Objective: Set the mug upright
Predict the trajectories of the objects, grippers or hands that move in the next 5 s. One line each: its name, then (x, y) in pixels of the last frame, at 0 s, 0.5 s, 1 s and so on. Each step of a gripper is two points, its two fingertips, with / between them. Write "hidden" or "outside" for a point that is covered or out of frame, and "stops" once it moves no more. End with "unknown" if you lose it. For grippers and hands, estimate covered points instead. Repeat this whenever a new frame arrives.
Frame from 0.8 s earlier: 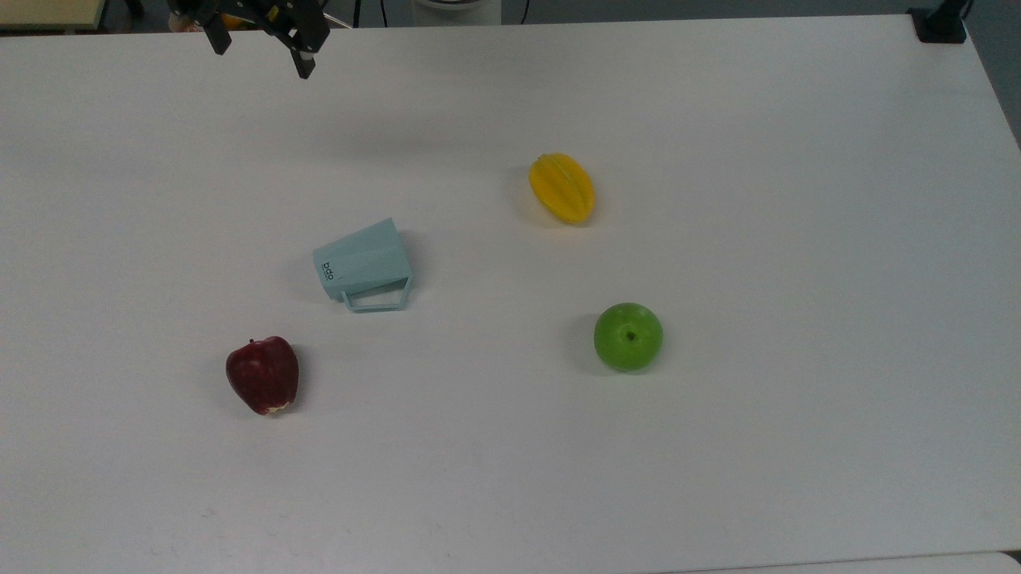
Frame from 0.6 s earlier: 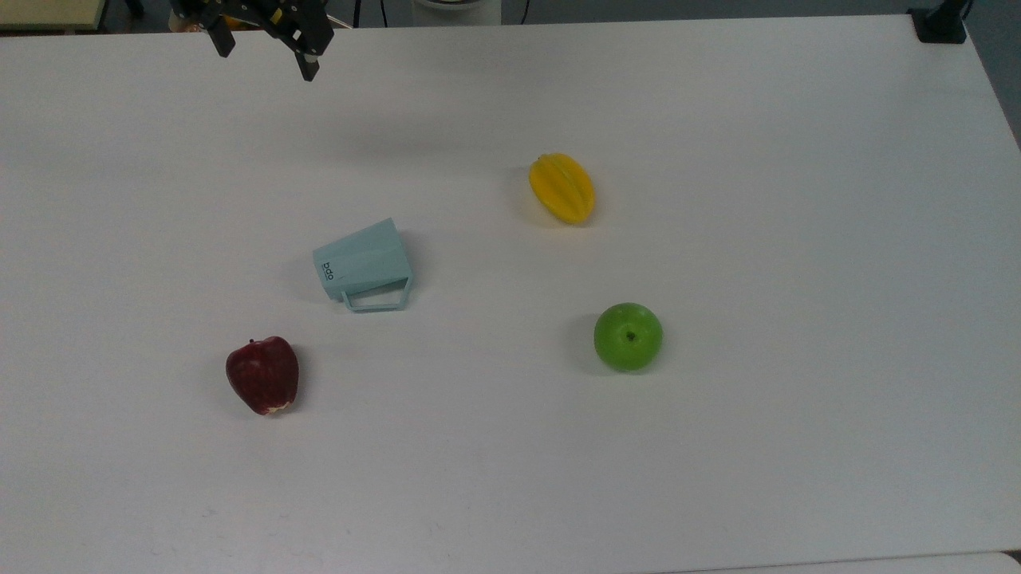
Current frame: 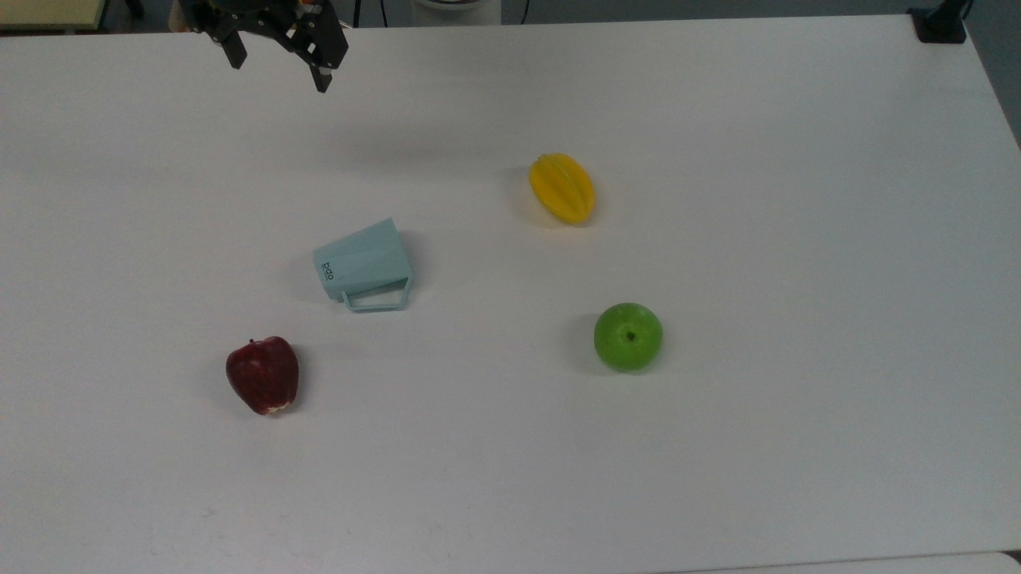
light blue mug: (364, 265) (364, 265) (364, 265) (364, 265) (370, 288) (385, 264) (401, 191) (405, 129) (401, 99) (398, 109) (397, 110)
gripper: (247, 63)/(322, 85) (264, 87)/(342, 108) (341, 193)/(413, 211) (363, 228)/(423, 245) (370, 238)/(380, 241) (358, 218)/(361, 219) (368, 149)/(371, 149) (368, 104)/(371, 103) (358, 64)/(361, 63) (364, 82)/(367, 81) (345, 90)/(384, 83)

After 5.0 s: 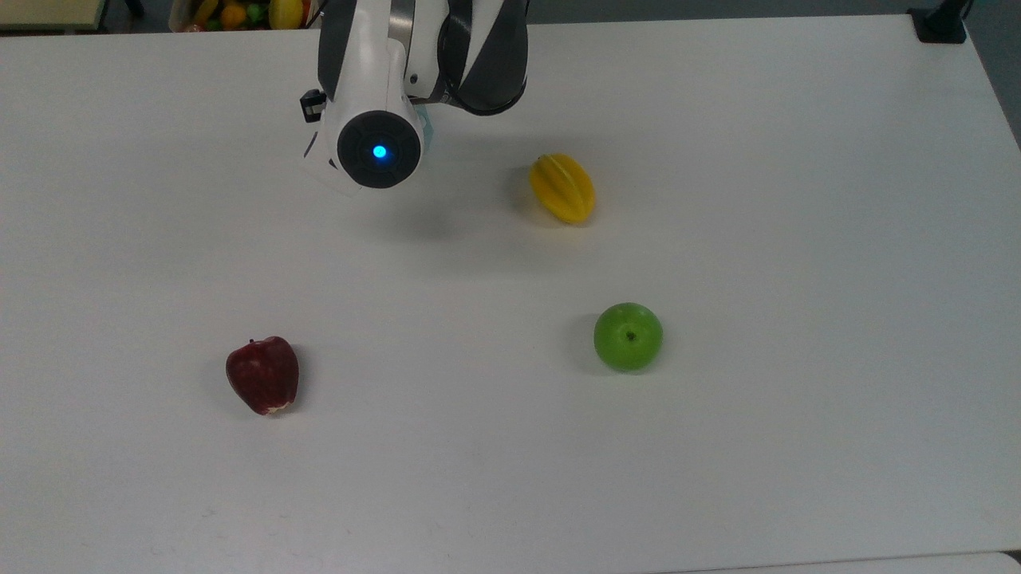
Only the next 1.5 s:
gripper: (344, 90)/(385, 83) (291, 83)/(367, 84) (247, 75)/(322, 101) (206, 39)/(279, 65)

